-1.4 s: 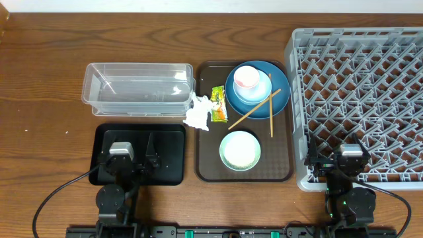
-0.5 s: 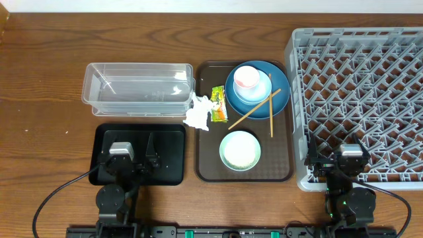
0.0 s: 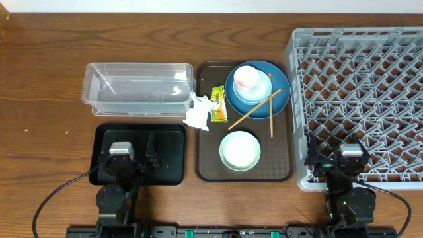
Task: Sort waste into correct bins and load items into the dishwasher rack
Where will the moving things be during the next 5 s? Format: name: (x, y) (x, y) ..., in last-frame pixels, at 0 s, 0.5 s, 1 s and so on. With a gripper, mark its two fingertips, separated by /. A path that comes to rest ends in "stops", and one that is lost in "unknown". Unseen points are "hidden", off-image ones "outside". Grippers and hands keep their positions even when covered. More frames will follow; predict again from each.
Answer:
left gripper: (107, 134)/(151, 133) (107, 134)/(151, 133) (107, 134)/(151, 133) (107, 134)/(151, 133) (107, 134)/(151, 133) (131, 133)/(170, 142) (165, 128)/(182, 137) (194, 120)/(196, 126) (213, 131)/(215, 138) (234, 143)/(235, 167) (239, 145)/(239, 171)

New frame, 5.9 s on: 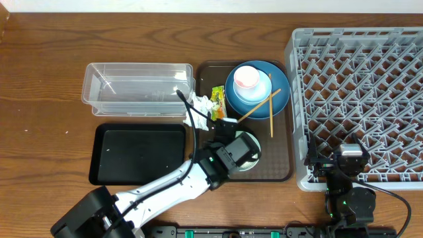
mint green bowl: (240, 151) (240, 151) (236, 153) (225, 156) stops
white rice: (240, 151) (240, 151) (236, 153) hidden hidden (223, 156) hidden hidden hidden hidden hidden
left gripper: (242, 145)/(240, 165) (242, 147)/(240, 164) (240, 149)/(238, 163) (237, 153)/(235, 161) (238, 148)/(238, 162) (239, 143)/(240, 162) (238, 147)/(248, 164) (236, 152)/(254, 165) (236, 153)/(253, 164) (237, 154)/(249, 162) (238, 156)/(246, 160)

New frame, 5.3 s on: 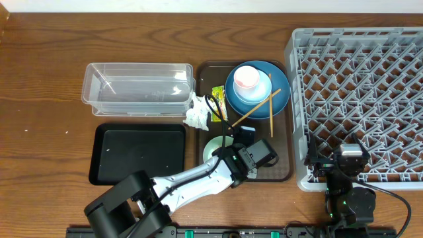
mint green bowl: (223, 156) (221, 154) (216, 154) (199, 151) (171, 146) (155, 147) (149, 146) (149, 144) (142, 143) stops
white rice: (223, 156) (221, 154) (216, 154) (199, 152) (170, 148) (151, 150) (142, 151) (140, 153) (133, 159) stops
left gripper: (239, 157)/(245, 159) (239, 155)/(243, 158) (234, 155)/(239, 158) (217, 149)/(222, 152) (187, 138)/(191, 141) (167, 136)/(170, 139) (154, 135)/(157, 138) (149, 131)/(151, 134) (140, 129)/(142, 132) stops

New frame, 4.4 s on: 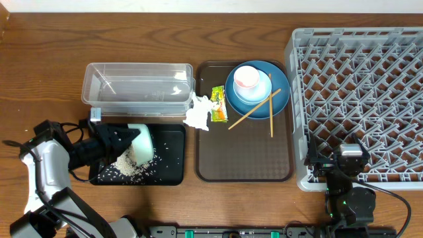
mint green bowl: (141, 144) (144, 147) (147, 141) (147, 134) (148, 135) (154, 136) (167, 139) (185, 138) (212, 147) (232, 154) (239, 155)
white rice: (130, 163) (132, 163) (134, 161) (135, 159) (136, 158) stops
left gripper: (137, 130)/(140, 133) (141, 133)/(143, 136) (141, 128)/(143, 131) (139, 122)/(141, 124) (140, 122)/(143, 125) (146, 124)/(149, 127) (162, 126)/(165, 129) (189, 128)/(192, 131) (223, 139)/(226, 142) (246, 148)/(251, 152) (249, 148)/(259, 155)

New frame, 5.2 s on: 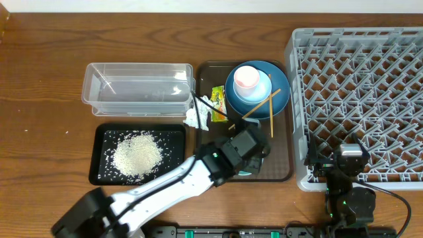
crumpled white napkin: (199, 112) hidden hidden hidden hidden (199, 112) (199, 111) (199, 106) (185, 92) (153, 78) (151, 86)
left gripper: (247, 147)/(260, 156) (227, 128)/(243, 138) (207, 110)/(226, 119) (203, 106)/(223, 116) (201, 104)/(222, 116) (203, 105)/(219, 114) (208, 107)/(213, 111) (207, 103)/(212, 106) (191, 90)/(196, 93) (161, 79)/(165, 81) (155, 82)/(170, 83)

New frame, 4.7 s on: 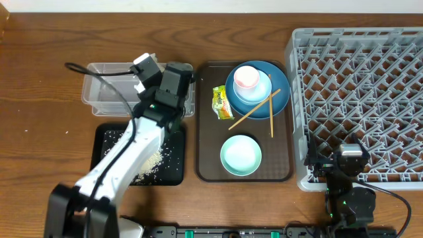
crumpled white napkin: (150, 77) (152, 92) stops
left gripper: (158, 78)/(163, 80) (153, 85)/(174, 85) (155, 87)/(179, 92) (154, 87)/(178, 93) (152, 87)/(176, 94) (172, 90)/(192, 106) (198, 92)/(211, 114) (212, 95)/(223, 119) (216, 97)/(229, 120) stops

